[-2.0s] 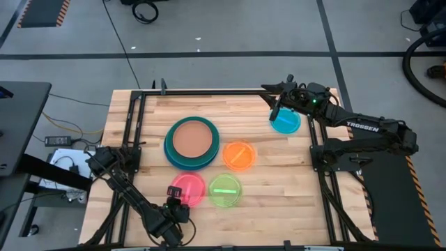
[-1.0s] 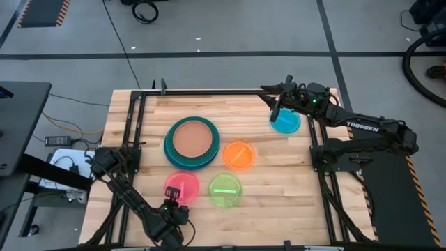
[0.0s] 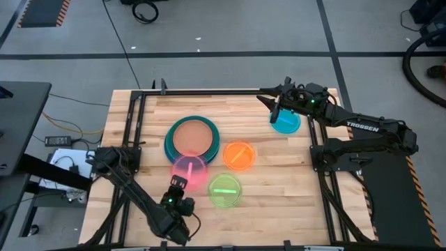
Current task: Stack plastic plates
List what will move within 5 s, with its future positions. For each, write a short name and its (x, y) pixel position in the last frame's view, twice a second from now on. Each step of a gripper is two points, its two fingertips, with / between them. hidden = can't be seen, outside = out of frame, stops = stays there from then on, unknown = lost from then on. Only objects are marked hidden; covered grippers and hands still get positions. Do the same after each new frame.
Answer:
translucent pink plate: (190, 173) (186, 152) (191, 142) stops
robot's left gripper: (180, 186)/(180, 186) (178, 167)/(178, 167) (182, 156)/(182, 156) (187, 150)/(186, 152) (190, 151)/(189, 156) (201, 173)/(200, 178) (211, 185)/(207, 187) (210, 188)/(206, 190) (211, 191)/(206, 193) (212, 192)/(208, 194) (210, 194)/(210, 195)
robot's right gripper: (257, 96)/(259, 90) (257, 96)/(259, 90) (256, 98)/(259, 91) (256, 100)/(259, 94) (256, 103)/(258, 97) (256, 105)/(258, 99) (255, 110)/(257, 104) stops

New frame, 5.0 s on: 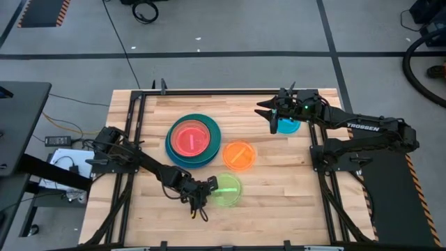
translucent green plate: (226, 190) (226, 188) (220, 161) (210, 154) (201, 146) (191, 139) stops
translucent orange plate: (239, 155) (239, 155) (239, 155) (239, 155) (239, 155) (239, 155) (239, 155) (239, 156) (238, 156) (235, 151) (233, 144)
robot's left gripper: (210, 194)/(210, 195) (211, 194)/(211, 194) (209, 172)/(209, 172) (201, 153)/(200, 154) (188, 152)/(189, 154) (204, 152)/(204, 160) (215, 156)/(214, 165) (225, 159)/(222, 166) (226, 162)/(224, 165) (226, 164)/(226, 164) (226, 159)/(226, 159)

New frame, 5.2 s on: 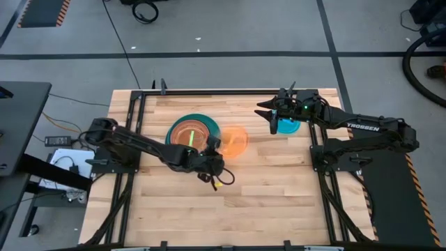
translucent orange plate: (231, 141) (216, 140) (201, 139) (188, 138) stops
translucent blue plate: (285, 120) (285, 120) (285, 120) (285, 120) (285, 120) (285, 119) (285, 117) (283, 117) (275, 125) (266, 133) (250, 146)
robot's left gripper: (223, 156)/(222, 156) (205, 152)/(205, 152) (186, 153)/(186, 154) (189, 152)/(189, 154) (201, 150)/(202, 159) (203, 150)/(204, 159) (190, 149)/(191, 157) (192, 149)/(192, 157) (194, 149)/(194, 157) (200, 149)/(198, 157) (222, 152)/(219, 160)
robot's right gripper: (255, 111)/(257, 105) (255, 111)/(257, 105) (255, 111)/(257, 105) (255, 111)/(257, 104) (256, 120)/(259, 114) (270, 132)/(273, 127) (278, 137)/(280, 133) (282, 135)/(283, 133) (280, 134)/(280, 134) (273, 145)/(273, 145) (256, 158)/(256, 158)

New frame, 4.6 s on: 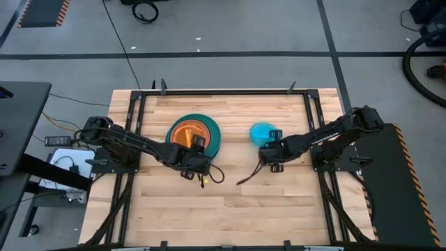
translucent blue plate: (265, 135) (246, 149) (237, 157) (238, 158) (236, 157) (235, 155) (233, 153) (215, 149) (197, 146) (184, 147) (184, 146)
robot's left gripper: (203, 150)/(201, 158) (224, 156)/(221, 164) (229, 160)/(226, 167) (230, 161)/(228, 166) (229, 166)/(229, 166) (229, 165)/(229, 166) (224, 161)/(224, 161) (211, 156)/(211, 157) (190, 156)/(190, 156) (181, 158)/(181, 158) (178, 156)/(178, 157)
robot's right gripper: (270, 149)/(270, 149) (253, 161)/(253, 161) (249, 170)/(249, 170) (249, 170)/(249, 170) (250, 175)/(249, 172) (251, 175)/(248, 166) (254, 165)/(253, 156) (253, 164)/(252, 155) (252, 164)/(252, 155) (251, 164)/(251, 155) (249, 164)/(249, 155)

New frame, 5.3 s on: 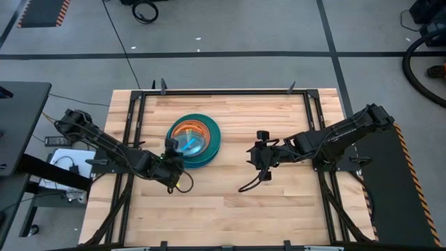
robot's left gripper: (183, 154)/(183, 155) (181, 148)/(181, 148) (183, 145)/(183, 148) (188, 145)/(189, 152) (195, 146)/(196, 154) (191, 137)/(192, 145) (189, 135)/(191, 142) (196, 134)/(198, 141) (196, 140)/(197, 147) (184, 138)/(185, 146) (174, 142)/(173, 148)
robot's right gripper: (247, 162)/(247, 152) (241, 162)/(242, 153) (242, 163)/(243, 155) (242, 163)/(243, 155) (241, 163)/(242, 155) (242, 164)/(243, 156) (243, 165)/(243, 156) (244, 165)/(245, 156) (264, 144)/(265, 136) (278, 132)/(278, 127) (283, 120)/(283, 117)

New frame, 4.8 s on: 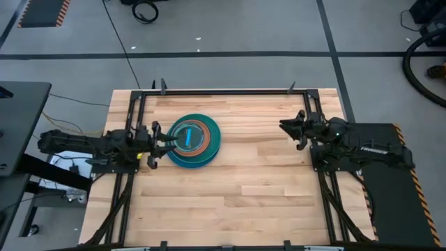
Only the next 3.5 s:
robot's left gripper: (178, 138)/(177, 146) (171, 145)/(170, 147) stops
robot's right gripper: (279, 125)/(279, 121) (283, 118)/(283, 115) stops

